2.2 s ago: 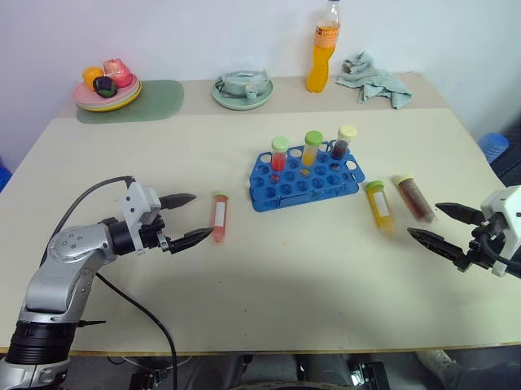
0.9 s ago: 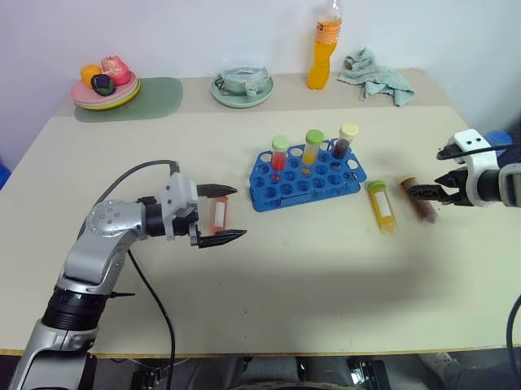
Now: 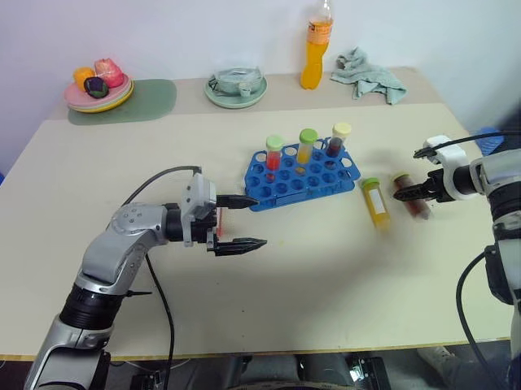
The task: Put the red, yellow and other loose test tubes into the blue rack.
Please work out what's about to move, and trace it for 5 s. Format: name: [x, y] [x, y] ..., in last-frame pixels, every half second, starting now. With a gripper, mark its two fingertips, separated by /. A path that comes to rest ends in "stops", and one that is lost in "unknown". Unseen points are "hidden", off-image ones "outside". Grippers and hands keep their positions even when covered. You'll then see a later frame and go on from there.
brown test tube with cream cap: [412, 197] [402, 186] [379, 163] [352, 141] [347, 145] [346, 149] [345, 154] [347, 160] stops
left gripper: [259, 202]/[267, 241] [249, 201]/[260, 239] [240, 199]/[253, 236] [236, 198]/[249, 234] [234, 198]/[248, 234] [232, 198]/[246, 234] [231, 198]/[245, 235] [234, 197]/[248, 233] [238, 196]/[253, 232] stops
right gripper: [393, 196]/[415, 188] [388, 188]/[402, 179] [367, 164]/[381, 155] [342, 139]/[357, 134] [337, 142]/[353, 137] [336, 146]/[352, 142] [332, 154]/[353, 148] [346, 159]/[377, 146] [379, 163]/[409, 148] [371, 193]/[398, 185] [355, 196]/[375, 189]

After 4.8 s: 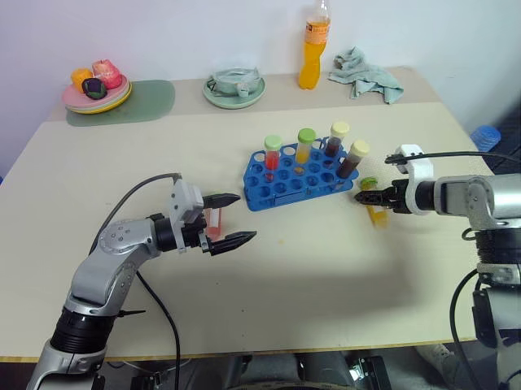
brown test tube with cream cap: [352, 160] [350, 161] [354, 162] [350, 161] [345, 159] [341, 160] [339, 159] [341, 162] [346, 162] [350, 162] [353, 162]
yellow test tube with green cap: [374, 203] [374, 200] [351, 198] [330, 168] [319, 156] [313, 156] [310, 156] [309, 160] [313, 172] [316, 172] [319, 173]
left gripper: [241, 197]/[257, 232] [240, 197]/[256, 232] [242, 193]/[258, 228] [240, 194]/[256, 228] [237, 191]/[255, 225] [235, 189]/[255, 221] [234, 190]/[254, 222] [233, 191]/[253, 223] [233, 189]/[253, 218] [232, 181]/[245, 200] [230, 174]/[237, 183]
right gripper: [354, 197]/[378, 192] [357, 195]/[371, 186] [336, 196]/[351, 182] [320, 158]/[337, 151] [311, 143]/[330, 139] [304, 143]/[323, 141] [301, 144]/[320, 141] [297, 147]/[318, 141] [299, 160]/[327, 141] [317, 181]/[339, 152] [335, 203]/[350, 164]

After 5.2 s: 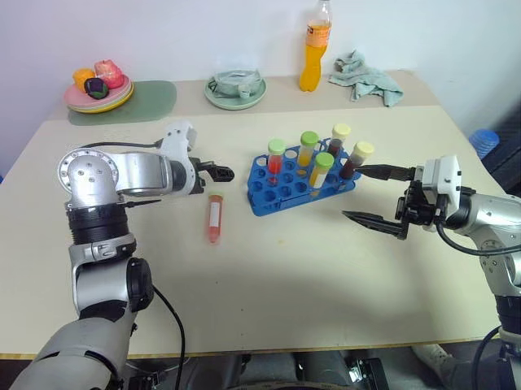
red test tube with light green cap: [215, 218] [221, 217] [225, 216] [225, 216] [223, 216] [235, 202] [258, 179] [280, 157] [292, 158] [297, 164] [298, 167]
left gripper: [230, 171]/[234, 176] [237, 177]/[224, 188] [242, 181]/[216, 195] [241, 194]/[215, 204] [233, 199]/[219, 208] [241, 186]/[238, 197] [262, 167]/[264, 176] [282, 147]/[290, 156] [294, 149]/[302, 157] [298, 155]/[307, 164] [299, 158]/[307, 168]
right gripper: [342, 212]/[355, 169] [341, 214]/[353, 170] [339, 214]/[351, 171] [337, 216]/[351, 174] [337, 218]/[350, 177] [338, 221]/[355, 180] [342, 223]/[363, 184] [346, 225]/[370, 187] [348, 226]/[376, 190] [351, 231]/[379, 195] [353, 234]/[383, 199]

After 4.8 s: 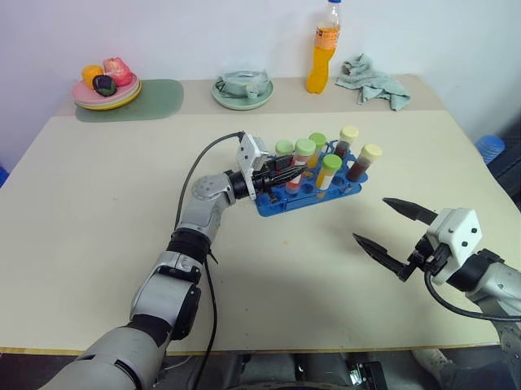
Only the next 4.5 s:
red test tube with light green cap: [299, 166] [297, 169] [298, 171] [296, 171] [296, 171] [294, 171] [299, 181] [295, 184] stops
left gripper: [300, 157]/[308, 167] [298, 160]/[306, 170] [298, 163]/[307, 174] [296, 163]/[304, 173] [297, 162]/[305, 171] [294, 163]/[302, 174] [298, 175]/[305, 188] [293, 179]/[309, 204] [265, 172]/[281, 206] [212, 195]/[236, 220]
right gripper: [353, 234]/[383, 199] [353, 234]/[383, 199] [353, 235]/[383, 201] [353, 231]/[383, 197] [352, 233]/[381, 198] [352, 233]/[381, 198] [352, 233]/[382, 199] [353, 232]/[383, 200] [353, 228]/[382, 196] [359, 224]/[387, 198]

